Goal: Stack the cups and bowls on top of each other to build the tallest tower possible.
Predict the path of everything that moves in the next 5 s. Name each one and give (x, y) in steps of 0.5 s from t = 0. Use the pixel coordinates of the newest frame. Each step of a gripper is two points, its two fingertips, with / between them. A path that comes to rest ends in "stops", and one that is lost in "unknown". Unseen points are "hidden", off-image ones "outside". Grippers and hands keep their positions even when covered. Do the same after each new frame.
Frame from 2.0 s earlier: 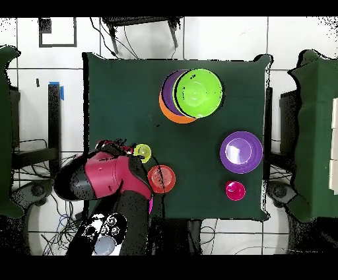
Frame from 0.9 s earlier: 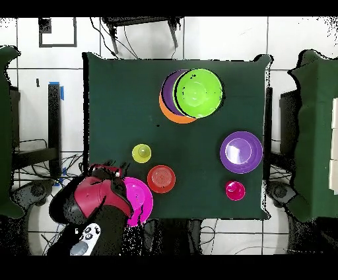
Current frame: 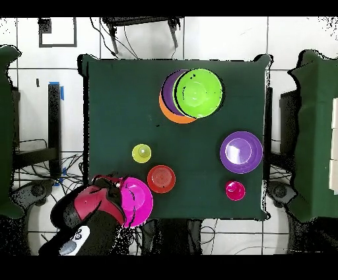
large pink bowl: (128, 202) (128, 202) (128, 202) (129, 202) (132, 202) (136, 202) (124, 207) (120, 189) (129, 166) (135, 152) (142, 127)
gripper: (117, 172)/(126, 174) (110, 171)/(120, 174) (108, 177)/(117, 179) (111, 185)/(120, 188) (115, 187)/(119, 188) (117, 189)/(117, 189) (107, 191)/(107, 191) (100, 171)/(100, 171) (106, 146)/(106, 146) (110, 132)/(110, 132) (115, 107)/(115, 107)

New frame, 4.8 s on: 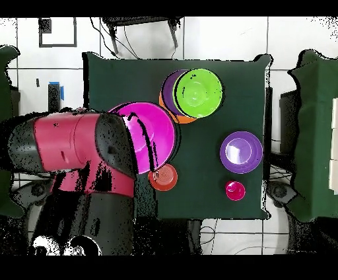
large pink bowl: (139, 138) (146, 111) (152, 90) (157, 77) (165, 72) (184, 71) (198, 74) (200, 80) (200, 86) (205, 86) (208, 82)
gripper: (114, 116)/(114, 116) (119, 90)/(119, 90) (126, 72)/(126, 72) (129, 64)/(129, 64) (138, 64)/(138, 64) (158, 58)/(158, 58) (169, 55)/(169, 55) (167, 63)/(167, 63) (169, 70)/(169, 70) (177, 70)/(177, 70) (179, 67)/(179, 67)

